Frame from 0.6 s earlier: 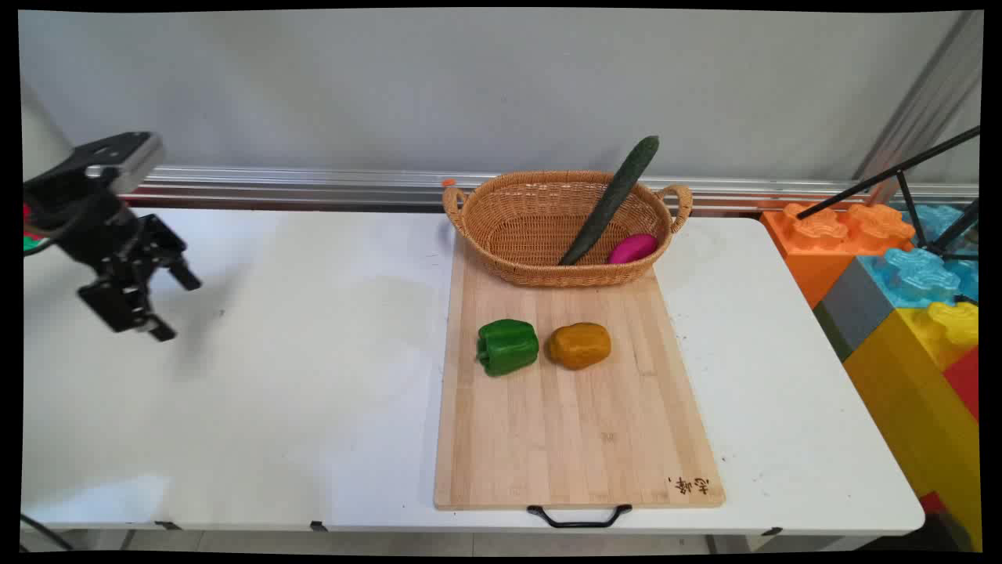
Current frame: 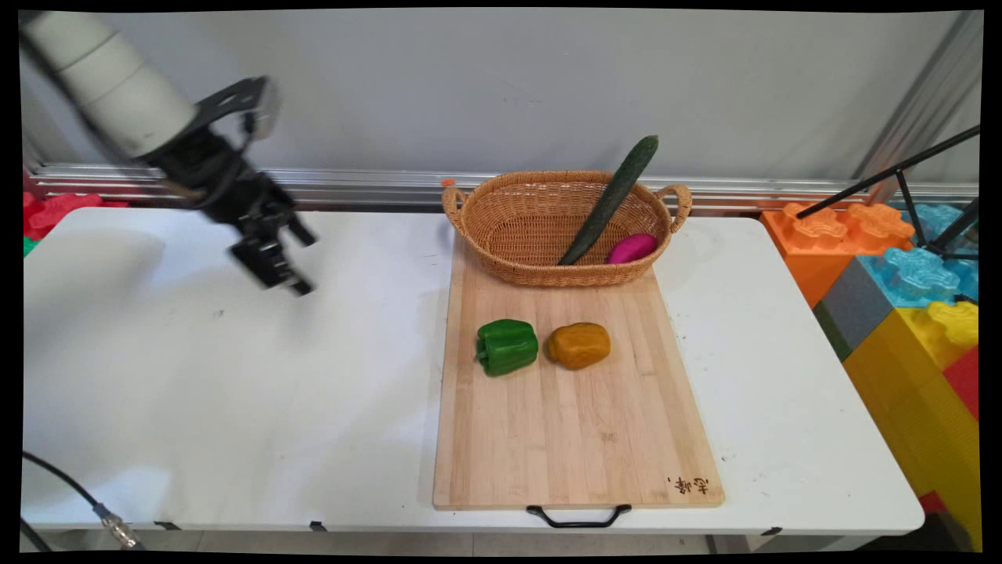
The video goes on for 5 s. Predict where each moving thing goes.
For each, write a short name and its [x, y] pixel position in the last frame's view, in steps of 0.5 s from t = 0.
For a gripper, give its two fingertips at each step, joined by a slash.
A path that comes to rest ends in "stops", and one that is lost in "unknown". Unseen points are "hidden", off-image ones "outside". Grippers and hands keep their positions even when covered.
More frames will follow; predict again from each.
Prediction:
long green cucumber: [611, 199] [611, 199] [611, 199] [611, 199] [611, 199] [611, 199] [612, 199] [614, 194] [621, 169] [666, 176] [696, 238]
robot gripper: [310, 241]/[305, 290] [407, 222]/[401, 258] [503, 202]/[498, 227] [584, 186]/[579, 202] [601, 186]/[601, 203] [618, 186]/[622, 203] [623, 189]/[629, 205] [621, 185]/[621, 198] [631, 157]/[631, 170] [677, 165]/[674, 179] [702, 226]/[699, 243]

